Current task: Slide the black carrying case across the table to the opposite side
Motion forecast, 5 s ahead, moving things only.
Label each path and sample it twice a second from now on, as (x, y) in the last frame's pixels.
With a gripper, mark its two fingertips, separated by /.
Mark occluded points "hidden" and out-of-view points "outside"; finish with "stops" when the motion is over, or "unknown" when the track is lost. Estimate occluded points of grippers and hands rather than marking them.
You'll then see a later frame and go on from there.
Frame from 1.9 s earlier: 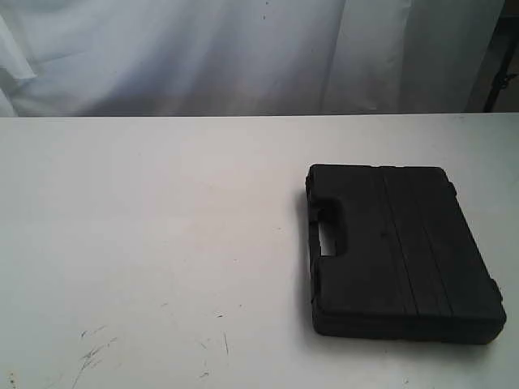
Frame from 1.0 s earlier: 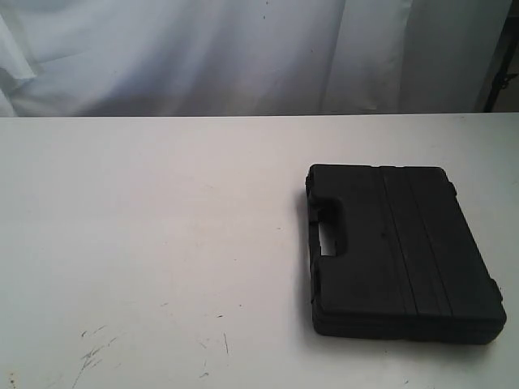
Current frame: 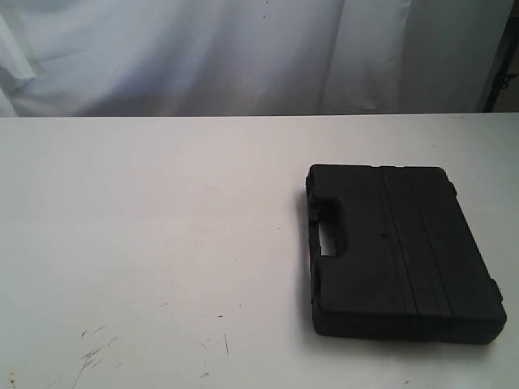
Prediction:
black carrying case: (401, 252) (401, 252) (401, 252) (401, 252) (401, 252) (401, 252) (401, 252) (401, 252) (401, 252) (401, 252) (367, 250)
robot's right gripper: outside outside (513, 196)/(513, 196) (418, 141)/(418, 141) (340, 182)/(340, 182) (315, 208)/(315, 208) (308, 215)/(320, 216) (305, 233)/(324, 234) (304, 230)/(323, 232) (301, 238)/(319, 239) (265, 241)/(276, 242)

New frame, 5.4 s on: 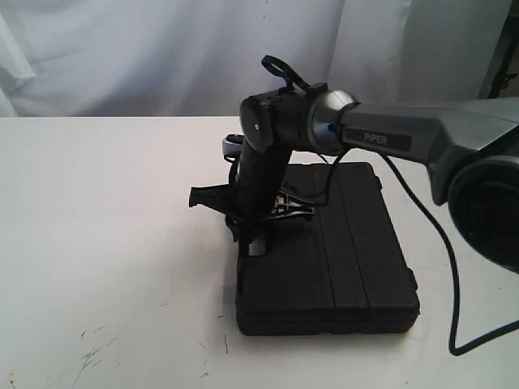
black carrying case: (321, 247) (277, 238) (258, 233) stops
robot's right gripper: (234, 238)/(245, 239) (196, 226)/(207, 228) (180, 223)/(191, 225) (178, 221)/(189, 223) (176, 219)/(193, 223) (182, 194)/(211, 200) (211, 151)/(211, 151) (183, 87)/(183, 87) (193, 67)/(193, 67) (218, 22)/(218, 22) (365, 45)/(365, 45)

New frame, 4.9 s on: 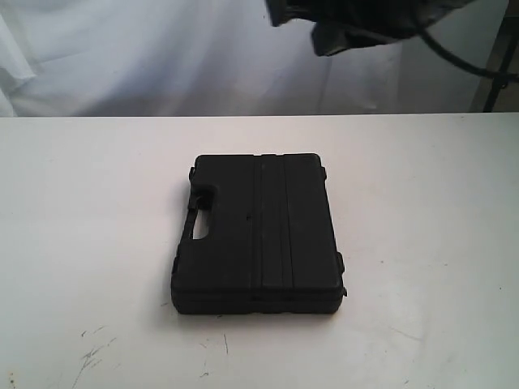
robot's right gripper: (326, 43)/(326, 43) outside outside outside outside outside outside stops

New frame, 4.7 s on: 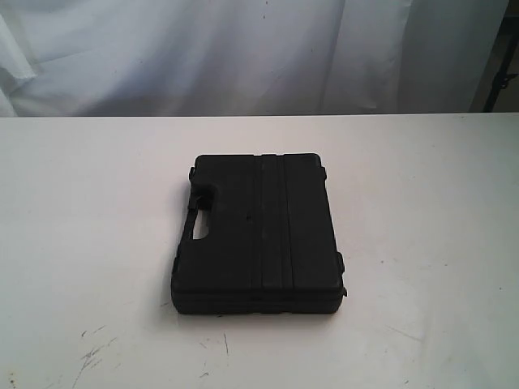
black carrying case: (258, 233) (258, 233) (258, 233) (258, 233) (258, 233) (258, 233) (258, 233) (242, 235) (223, 236) (187, 238) (149, 238)
robot's left gripper: outside outside outside outside (101, 160)/(101, 160) (150, 188)/(168, 188) (175, 216)/(201, 214) (182, 226)/(207, 224) (191, 230)/(201, 229) (124, 234)/(134, 233) (84, 234)/(94, 235)

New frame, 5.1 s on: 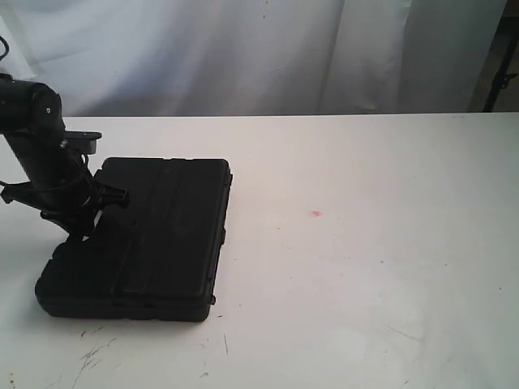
black carrying case: (142, 238) (131, 238) stops
robot's left gripper: (80, 234)/(90, 234) (69, 236)/(79, 236) (48, 232)/(85, 233) (36, 140)/(39, 140) outside outside outside outside outside outside outside

